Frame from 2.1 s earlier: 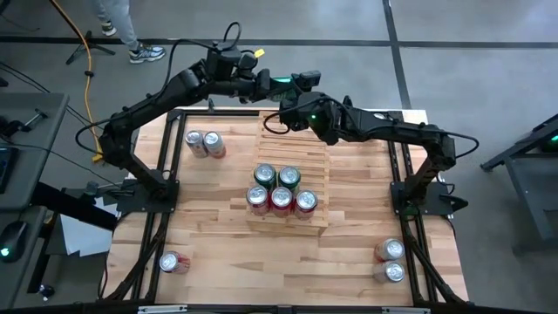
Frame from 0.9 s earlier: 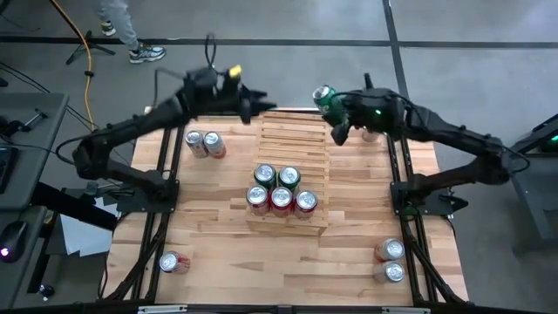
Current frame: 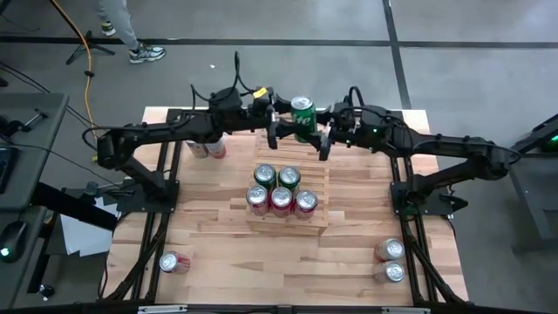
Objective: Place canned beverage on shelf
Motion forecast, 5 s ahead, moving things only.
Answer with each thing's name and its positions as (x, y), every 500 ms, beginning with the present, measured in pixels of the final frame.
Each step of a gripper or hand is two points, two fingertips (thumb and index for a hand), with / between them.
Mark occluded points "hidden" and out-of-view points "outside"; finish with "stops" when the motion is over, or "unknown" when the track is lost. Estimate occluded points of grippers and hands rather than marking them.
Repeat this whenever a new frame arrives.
green soda can: (304, 120) (298, 113) (292, 109) (297, 124) (301, 131) (306, 137) (311, 144) stops
robot's left gripper: (303, 106)/(305, 120) (304, 102)/(306, 109) (290, 99)/(292, 106) (293, 109)/(294, 118) (303, 114)/(304, 124) (311, 129)/(310, 137) (316, 138)/(316, 146) (315, 132)/(316, 145) (309, 117)/(310, 133) (258, 73)/(260, 91) (253, 84)/(256, 100)
robot's right gripper: (297, 129)/(302, 115) (296, 131)/(302, 117) (312, 136)/(320, 119) (319, 143)/(322, 125) (320, 124)/(328, 111) (329, 125)/(337, 120) (331, 124)/(339, 120) (331, 124)/(339, 120) (331, 123)/(339, 119) (307, 133)/(320, 123) (308, 142)/(321, 128)

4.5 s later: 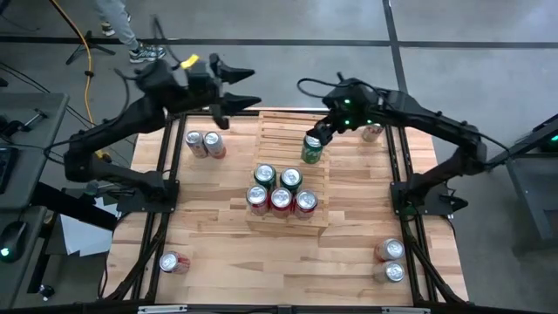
green soda can: (312, 147) (312, 147) (313, 147) (318, 153) (318, 172) (316, 177) (316, 181) stops
robot's left gripper: (255, 73)/(258, 91) (254, 84)/(256, 101) (256, 84)/(258, 101) (256, 84)/(258, 101) (256, 84)/(258, 100) (255, 83)/(258, 99) (255, 83)/(258, 100) (255, 83)/(258, 100) (256, 84)/(258, 100) (260, 99)/(262, 114) (253, 106)/(255, 118)
robot's right gripper: (307, 134)/(320, 123) (309, 142)/(322, 128) (305, 149)/(319, 134) (313, 151)/(323, 138) (312, 175)/(320, 159) (311, 182)/(318, 166) (310, 187)/(317, 169) (311, 187)/(318, 167) (317, 170)/(323, 150) (336, 148)/(338, 143) (327, 158)/(327, 158)

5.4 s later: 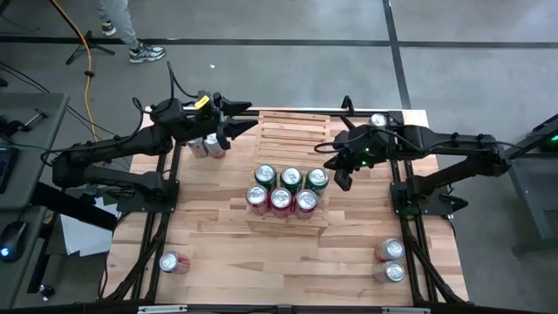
silver soda can: (197, 144) (197, 144) (197, 144) (197, 144) (197, 144) (197, 144) (197, 144) (197, 144) (196, 144) (197, 144) (192, 108)
robot's left gripper: (252, 105)/(255, 116) (252, 104)/(255, 116) (252, 104)/(255, 116) (237, 102)/(239, 115) (225, 108)/(234, 114) (176, 138)/(191, 139) (180, 136)/(195, 133) (185, 141)/(199, 137) (182, 140)/(195, 137) (186, 138)/(194, 136) (177, 104)/(185, 103)
robot's right gripper: (324, 165)/(324, 165) (321, 169)/(321, 169) (321, 169)/(321, 169) (327, 149)/(327, 149) (326, 146)/(326, 146) (328, 137)/(328, 137) stops

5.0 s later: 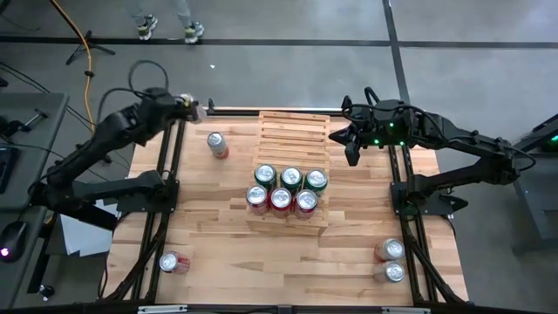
silver soda can: (192, 108) (229, 96) (269, 110) (309, 123) (341, 135) (341, 137) (342, 141) stops
hand on the left: outside outside outside outside outside (205, 4)/(206, 11) (180, 8)/(181, 19) outside outside outside (284, 2)/(289, 9)
robot's left gripper: (177, 104)/(185, 103) (220, 86)/(225, 88) (277, 115)/(278, 116) (278, 115)/(278, 115) (253, 92)/(253, 92) (251, 91)/(251, 91) (238, 81)/(238, 81) (232, 64)/(232, 64) stops
robot's right gripper: (329, 136)/(329, 136) (329, 136)/(329, 136) (329, 136)/(329, 136) (334, 118)/(334, 118) (338, 118)/(338, 118) (349, 111)/(351, 110) (352, 106)/(370, 104) (368, 97)/(387, 100) (382, 87)/(394, 99) (387, 84)/(398, 97) (376, 98)/(390, 105)

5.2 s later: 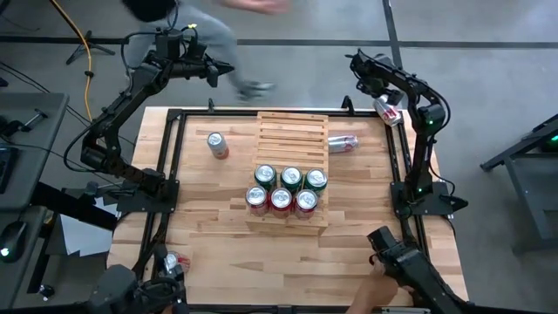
silver soda can: (387, 111) (387, 111) (387, 112) (385, 114) (372, 127) (368, 131) stops
hand on the right: (373, 258)/(390, 256) (371, 261)/(389, 258) (369, 265)/(387, 260) (363, 277)/(381, 271) (366, 285)/(383, 280) outside outside outside outside outside outside
robot's left gripper: (229, 66)/(229, 66) (229, 67)/(229, 67) (229, 67)/(229, 67) (229, 68)/(229, 68) (229, 68)/(229, 68) (229, 68)/(229, 68) (235, 71)/(235, 71) (254, 92)/(254, 93) (240, 105)/(226, 113) (211, 142)/(192, 150) (238, 117)/(233, 125)
robot's right gripper: (376, 96)/(391, 103) (378, 93)/(392, 101) (372, 99)/(387, 105) (363, 108)/(380, 111) (363, 98)/(381, 103) (358, 123)/(377, 125) (361, 126)/(379, 130) (362, 132)/(379, 135) stops

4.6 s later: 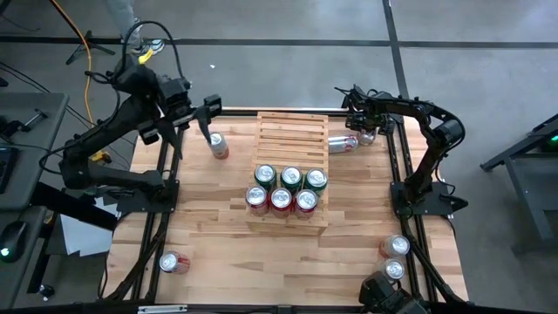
silver soda can: (367, 132) (366, 132) (365, 132) (356, 103) (333, 104) (307, 113) (293, 116) (294, 117) (294, 118) (295, 119) (285, 106)
robot's left gripper: (211, 142)/(193, 149) (238, 113)/(234, 122) (237, 95)/(238, 104) (241, 87)/(242, 96) (276, 96)/(274, 112) (289, 98)/(290, 121) (292, 96)/(292, 120) (299, 105)/(297, 128) (299, 111)/(298, 128) (299, 109)/(298, 126) (292, 113)/(291, 129)
robot's right gripper: (359, 131)/(377, 134) (357, 130)/(375, 133) (357, 133)/(371, 135) (355, 105)/(370, 103) (325, 127)/(332, 111) (301, 130)/(305, 112) (290, 129)/(294, 112) (293, 133)/(295, 114) (294, 133)/(295, 114) (292, 131)/(295, 109) (294, 127)/(300, 103)

